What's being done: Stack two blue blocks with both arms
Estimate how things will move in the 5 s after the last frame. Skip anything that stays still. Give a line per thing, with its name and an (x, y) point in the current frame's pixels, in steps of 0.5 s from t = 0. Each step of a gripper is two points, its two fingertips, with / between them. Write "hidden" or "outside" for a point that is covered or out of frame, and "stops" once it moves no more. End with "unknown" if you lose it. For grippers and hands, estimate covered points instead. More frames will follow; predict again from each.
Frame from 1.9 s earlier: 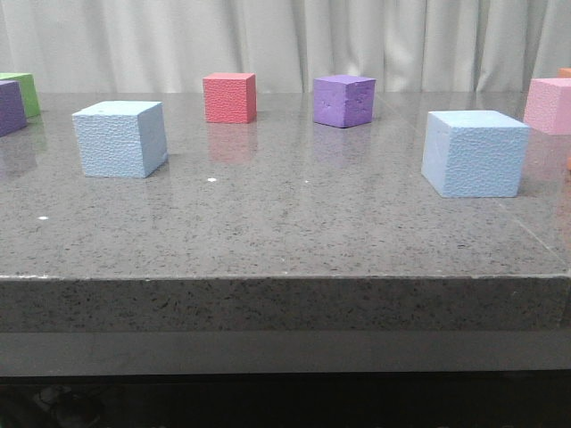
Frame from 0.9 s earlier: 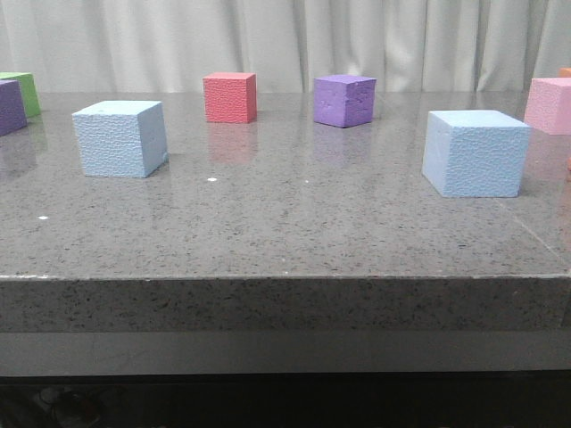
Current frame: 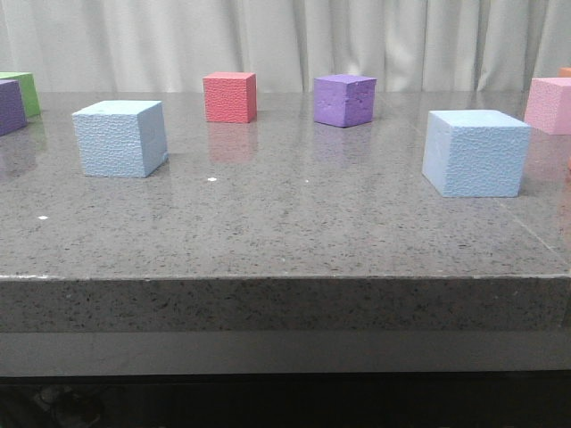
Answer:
light blue foam block: (474, 153) (474, 153) (474, 153) (474, 153) (471, 150) (435, 122) (331, 126) (302, 142) stops
robot's right gripper: outside outside outside (461, 50)/(538, 56) (428, 121)/(499, 126) (398, 104)/(453, 111) (293, 112)/(346, 116) (259, 126)/(324, 132) (299, 27)/(375, 25) outside outside

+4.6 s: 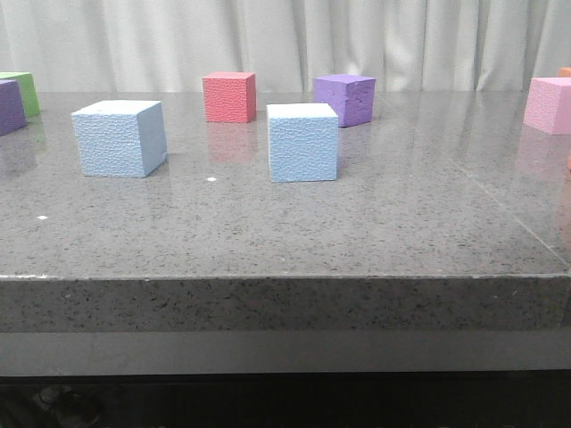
light blue foam block: (120, 138) (120, 138) (120, 138) (120, 138) (121, 134) (126, 113) (190, 46) (266, 57) (291, 76) stops
robot's left gripper: outside outside outside (44, 37)/(109, 34) (95, 106)/(155, 107) (104, 131)/(150, 132) (177, 29)/(226, 28) (260, 33)/(312, 30) (264, 63)/(329, 61) (266, 20)/(338, 12) outside

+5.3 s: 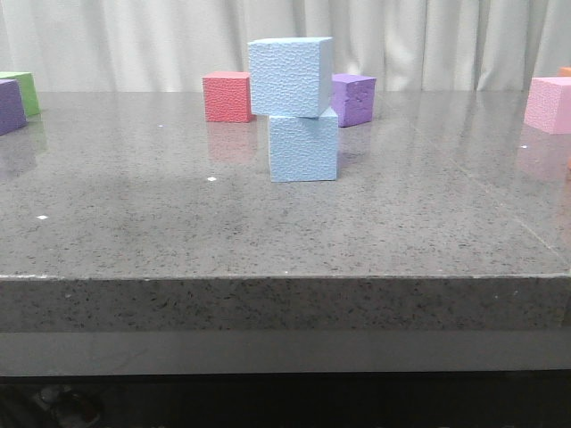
robot's left gripper: outside outside/(10, 11) outside outside outside outside outside outside outside stops

